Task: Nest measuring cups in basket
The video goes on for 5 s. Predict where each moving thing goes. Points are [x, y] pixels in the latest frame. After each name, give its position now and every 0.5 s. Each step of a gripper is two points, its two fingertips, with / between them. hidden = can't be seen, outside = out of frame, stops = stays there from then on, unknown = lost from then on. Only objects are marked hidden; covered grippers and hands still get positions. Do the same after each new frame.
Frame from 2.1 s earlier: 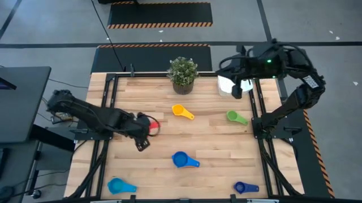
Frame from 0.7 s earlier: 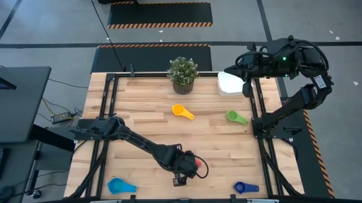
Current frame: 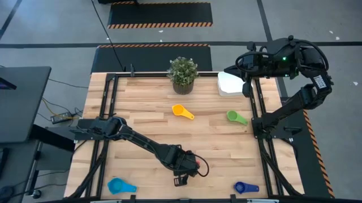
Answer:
robot's left gripper: [181, 165]/[182, 169] [177, 166]/[178, 169] [166, 159]/[166, 159] [155, 176]/[155, 176] [141, 192]/[141, 192] [128, 202]/outside [120, 194]/[124, 200] [115, 184]/[117, 191] [113, 166]/[116, 172] [110, 172]/[111, 178] [112, 176]/[113, 182]

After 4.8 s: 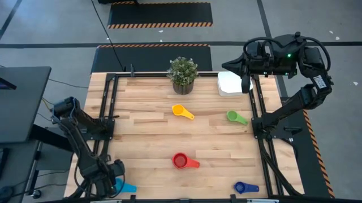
turquoise measuring cup: [120, 186] [121, 186] [121, 186] [121, 186] [136, 176] [151, 166] [162, 162] [171, 162] [180, 162] [183, 162] [182, 163]
robot's left gripper: [111, 176]/[112, 182] [113, 177]/[114, 183] [115, 175]/[116, 181] [118, 175]/[119, 180] [121, 176]/[122, 177] [139, 170]/[139, 170] [159, 147]/[160, 148] [175, 149]/[175, 149] [177, 156]/[177, 156] [178, 155]/[178, 156] [177, 156]/[178, 159]
robot's right gripper: [222, 66]/[222, 66] [222, 66]/[222, 66] [222, 66]/[222, 66] [222, 66]/[222, 66] [222, 66]/[222, 66] [228, 74]/[228, 74] [236, 100]/[236, 100] [238, 105]/[238, 105] stops

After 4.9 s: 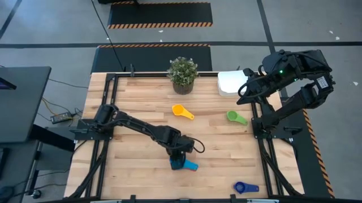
robot's left gripper: [178, 156]/[178, 158] [179, 153]/[179, 156] [179, 156]/[179, 156] [171, 177]/[171, 177] [180, 189]/[180, 189] [180, 183]/[180, 183] [187, 174]/[187, 174] [190, 176]/[190, 176] [173, 151]/[173, 151] [176, 127]/[177, 128] [174, 111]/[176, 114]
robot's right gripper: [238, 105]/[238, 105] [238, 105]/[238, 105] [237, 103]/[237, 103] [229, 108]/[229, 108] [218, 122]/[218, 122] [202, 135]/[202, 135] [202, 136]/[202, 136] [203, 135]/[203, 135] [211, 124]/[210, 124] [218, 109]/[218, 109] [218, 103]/[218, 102]

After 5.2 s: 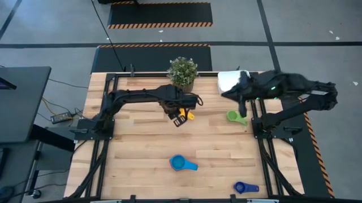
yellow measuring cup: [182, 112] [182, 112] [182, 112] [182, 112] [182, 112] [182, 112] [183, 112] [184, 112] [185, 112] [184, 132] [183, 156]
robot's left gripper: [170, 111]/[172, 114] [177, 115]/[178, 118] [177, 112]/[178, 115] [179, 113]/[179, 116] [179, 113]/[179, 116] [179, 112]/[180, 115] [179, 114]/[179, 117] [180, 113]/[180, 114] [182, 117]/[182, 117] [179, 143]/[179, 143] [176, 163]/[176, 164]
robot's right gripper: [221, 95]/[221, 95] [232, 84]/[232, 84] [233, 84]/[233, 84] [233, 84]/[233, 84] [233, 83]/[233, 83] [234, 83]/[234, 83] [234, 82]/[234, 82] [234, 82]/[234, 82] [235, 81]/[235, 81] [235, 81]/[235, 81] [236, 99]/[236, 99]

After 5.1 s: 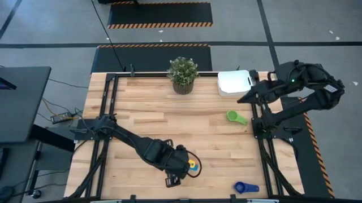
robot's left gripper: [176, 165]/[176, 165] [175, 165]/[175, 166] [177, 170]/[177, 170] [180, 169]/[180, 169] [178, 168]/[178, 169] [178, 167]/[178, 170] [178, 170]/[179, 174] [192, 161]/[193, 165] [202, 136]/[204, 140] [197, 123]/[199, 126] [171, 117]/[173, 121]
robot's right gripper: [237, 103]/[237, 103] [243, 117]/[243, 117] [242, 120]/[241, 120] [242, 120]/[242, 120] [242, 120]/[241, 120] [242, 120]/[241, 120] [241, 120]/[241, 119] [244, 111]/[244, 111] [242, 107]/[242, 107] [241, 111]/[242, 109] [236, 110]/[240, 107]

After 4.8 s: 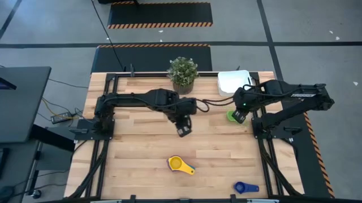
green measuring cup: [236, 117] [236, 117] [236, 117] [236, 117] [236, 117] [237, 117] [238, 116] [234, 112] [227, 109] [215, 112] hidden
robot's left gripper: [183, 121]/[185, 124] [166, 114]/[168, 117] [166, 113]/[168, 116] [166, 114]/[168, 117] [166, 114]/[168, 117] [166, 114]/[168, 117] [166, 114]/[168, 117] [166, 114]/[168, 117] [162, 109]/[164, 112] [153, 106]/[155, 109] [146, 107]/[148, 112]
robot's right gripper: [237, 110]/[239, 108] [234, 112]/[238, 110] [230, 116]/[233, 114] [226, 116]/[229, 114] [228, 117]/[231, 116] [228, 117]/[231, 116] [227, 115]/[228, 115] [224, 113]/[224, 113] [216, 111]/[216, 111] [201, 117]/[201, 116] [192, 138]/[192, 138]

